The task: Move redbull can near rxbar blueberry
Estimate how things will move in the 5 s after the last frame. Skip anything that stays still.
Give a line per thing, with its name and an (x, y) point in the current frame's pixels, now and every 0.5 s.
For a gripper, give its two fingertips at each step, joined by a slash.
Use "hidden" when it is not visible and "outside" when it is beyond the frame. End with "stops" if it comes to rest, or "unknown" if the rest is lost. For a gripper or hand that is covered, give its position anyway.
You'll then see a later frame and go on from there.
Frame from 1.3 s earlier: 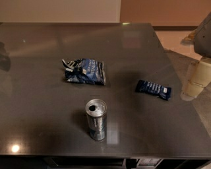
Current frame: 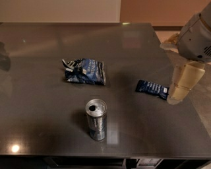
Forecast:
silver and blue Red Bull can: (97, 119) (97, 119) (97, 119) (97, 119) (97, 119) (97, 119) (97, 119) (96, 119) (97, 113) (110, 101) (128, 91)
robot gripper: (161, 46)/(171, 102) (145, 55)/(160, 112) (131, 64)/(149, 121) (118, 71)/(137, 129) (106, 75)/(123, 133) (95, 80)/(111, 141) (89, 85)/(106, 150) (87, 94)/(96, 132) (88, 96)/(93, 118) (103, 85)/(106, 105) (121, 75)/(123, 93)

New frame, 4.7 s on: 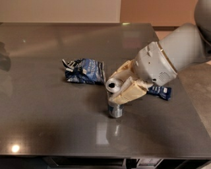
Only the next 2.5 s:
silver and blue Red Bull can: (115, 97) (133, 90) (143, 89) (148, 89) (150, 88) (152, 88)
robot gripper: (107, 82)/(110, 100) (126, 74)/(128, 91) (138, 73)/(140, 88) (146, 70)/(147, 90) (152, 64)/(152, 97) (156, 59)/(154, 103)

